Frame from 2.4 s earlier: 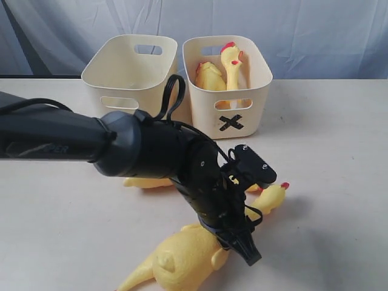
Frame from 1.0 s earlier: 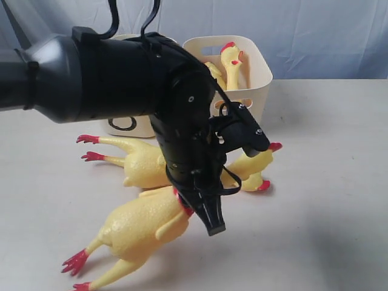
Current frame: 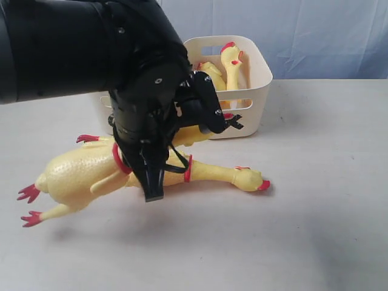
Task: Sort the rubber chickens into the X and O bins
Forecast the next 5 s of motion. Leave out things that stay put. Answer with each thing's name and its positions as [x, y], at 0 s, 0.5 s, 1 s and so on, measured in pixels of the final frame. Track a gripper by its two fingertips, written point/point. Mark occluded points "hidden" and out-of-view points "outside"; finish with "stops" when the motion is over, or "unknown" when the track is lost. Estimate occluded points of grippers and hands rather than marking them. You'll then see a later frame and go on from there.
yellow rubber chicken: [106, 167] [110, 112] [114, 56] [126, 31] [140, 30] [142, 35] [141, 42] [140, 48] [138, 50] [135, 62] [131, 69]
robot's left gripper: [143, 145]/[147, 165] [121, 88]/[124, 108] [131, 32]/[135, 54] outside/[172, 22] outside/[191, 19] outside/[192, 9] outside/[173, 9] [159, 14]/[164, 31] [157, 17]/[163, 32] [154, 29]/[161, 43] [150, 36]/[157, 52]

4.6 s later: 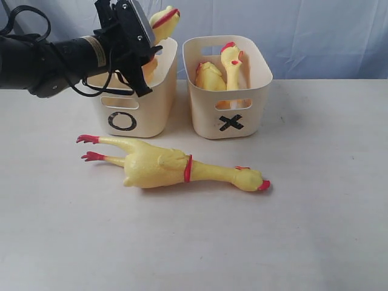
yellow rubber chicken: [135, 65] [130, 70] [129, 73] [127, 78] [127, 84] [132, 89] [134, 90] [135, 90] hidden [135, 90] [135, 90]
robot's left gripper: [155, 34]/[161, 48] [146, 31]/[157, 53] [140, 23]/[156, 50] [119, 21]/[145, 50] [130, 36]/[156, 67] [137, 58]/[165, 85] [117, 40]/[149, 71] [102, 69]/[131, 94] [162, 119]/[176, 144] [218, 136]/[227, 176] [232, 159]/[232, 197]

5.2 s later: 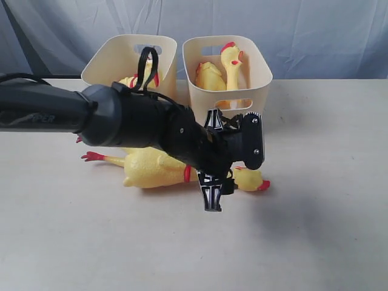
yellow rubber chicken: [170, 166] [170, 166] [170, 166] [164, 166] [159, 166] [139, 154] [99, 122] [36, 93] [18, 46] [0, 0] [16, 0]
robot's left gripper: [234, 153]/[235, 188] [233, 158]/[234, 191] [225, 157]/[226, 189] [223, 162]/[225, 193] [220, 181]/[220, 195] [215, 151]/[215, 165] [198, 88]/[203, 105] [110, 27]/[121, 49] outside outside outside

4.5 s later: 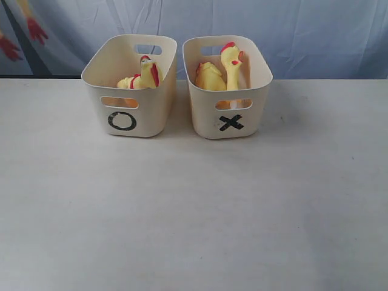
yellow rubber chicken: [0, 0] [16, 0] [32, 0] [55, 0] [84, 0] [116, 16] [140, 36] [152, 53] [154, 55] stops
robot's left gripper: outside outside outside outside outside outside outside outside/[181, 9] outside/[178, 6] outside/[156, 15] [115, 9]/[115, 10]

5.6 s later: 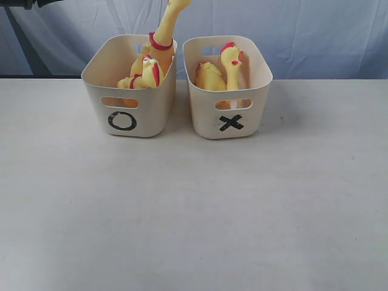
robot's left gripper: outside [69, 0]/[69, 0] [53, 21]/[53, 21] [4, 42]/[4, 42] outside outside outside outside stops

